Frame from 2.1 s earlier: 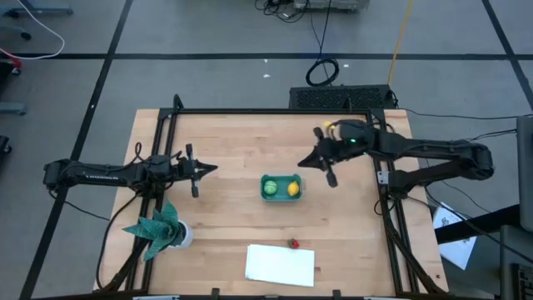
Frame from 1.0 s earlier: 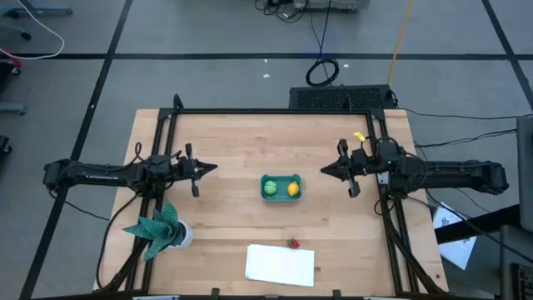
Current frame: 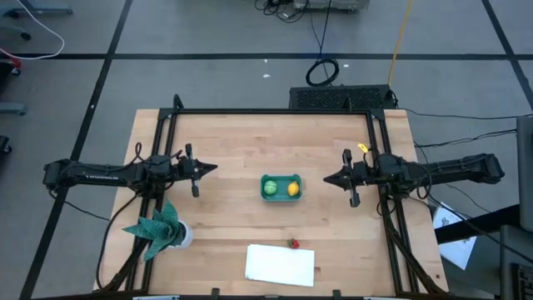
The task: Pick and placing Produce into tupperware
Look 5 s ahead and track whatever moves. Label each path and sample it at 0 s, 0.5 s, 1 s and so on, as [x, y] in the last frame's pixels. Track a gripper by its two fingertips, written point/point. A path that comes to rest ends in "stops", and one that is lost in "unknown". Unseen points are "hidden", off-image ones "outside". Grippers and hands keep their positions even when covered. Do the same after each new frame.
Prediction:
robot's right gripper: [324, 178]/[324, 178] [324, 182]/[324, 182] [326, 185]/[326, 185] [321, 186]/[321, 186] [312, 200]/[311, 200] [302, 208]/[302, 208] [303, 210]/[303, 210] [298, 213]/[298, 213] [296, 222]/[296, 222] [301, 222]/[301, 222] [305, 213]/[305, 213]

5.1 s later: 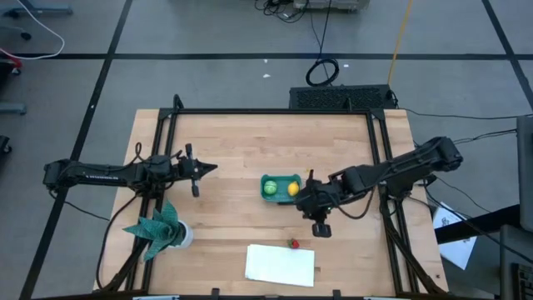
robot's right gripper: [304, 217]/[304, 217] [299, 223]/[299, 223] [298, 227]/[298, 227] [298, 229]/[298, 226] [299, 232]/[297, 223] [299, 232]/[297, 220] [298, 234]/[296, 222] [299, 240]/[296, 228] [297, 243]/[293, 229] [297, 247]/[294, 232] [295, 251]/[291, 236]

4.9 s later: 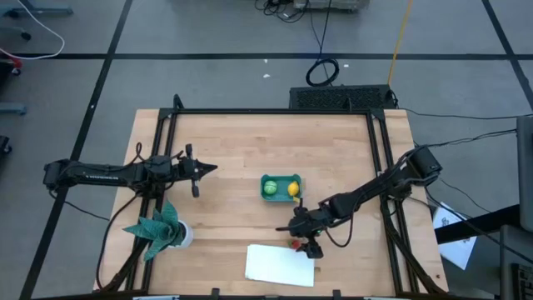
red strawberry: [295, 244] [295, 243] [295, 243] [295, 244] [294, 246] [292, 240] [293, 231] [295, 222] [297, 214] [294, 199] [289, 181]
robot's right gripper: [296, 251]/[292, 236] [294, 249]/[291, 233] [294, 251]/[291, 236] [294, 249]/[292, 240] [292, 250]/[290, 243] [292, 244]/[290, 237] [293, 236]/[291, 228] [295, 228]/[293, 220] [299, 219]/[297, 211] [294, 209]/[292, 201] [287, 186]/[286, 179]

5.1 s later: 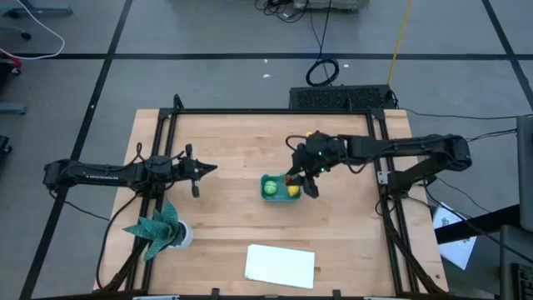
red strawberry: [288, 179] [283, 171] [281, 167] [281, 172] [282, 176] [282, 179] [283, 181] stops
robot's right gripper: [287, 183]/[286, 176] [285, 165]/[285, 159] [280, 171]/[279, 165] [279, 171]/[278, 167] [280, 177]/[278, 172] [280, 183]/[278, 176] [279, 184]/[277, 178] [281, 186]/[279, 180] stops

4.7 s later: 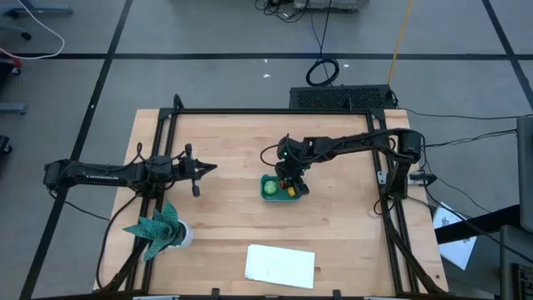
robot's right gripper: [281, 188]/[279, 182] [283, 189]/[280, 183] [284, 190]/[281, 184] [284, 190]/[281, 184] [284, 189]/[281, 182] [284, 190]/[282, 182] [284, 186]/[282, 178] [283, 183]/[281, 175] [284, 181]/[284, 181] [284, 174]/[284, 174] [308, 162]/[308, 162]

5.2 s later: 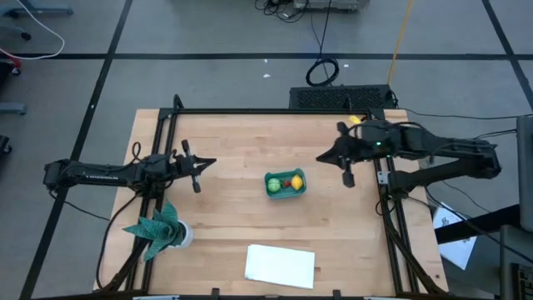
robot's left gripper: [217, 160]/[217, 160] [216, 158]/[216, 158] [216, 161]/[216, 161] [214, 161]/[214, 161] [213, 161]/[213, 162] [212, 162]/[212, 162] [214, 161]/[214, 161] [228, 175]/[228, 175] [241, 183]/[241, 183] [252, 185]/[252, 185] [252, 184]/[252, 184]
robot's right gripper: [317, 159]/[317, 159] [335, 162]/[335, 162] [340, 172]/[340, 172] [345, 168]/[345, 168] [342, 170]/[342, 170] [339, 173]/[339, 173] [334, 170]/[334, 170] [326, 168]/[326, 168] [323, 171]/[323, 171] [317, 174]/[317, 174] [311, 177]/[311, 177]

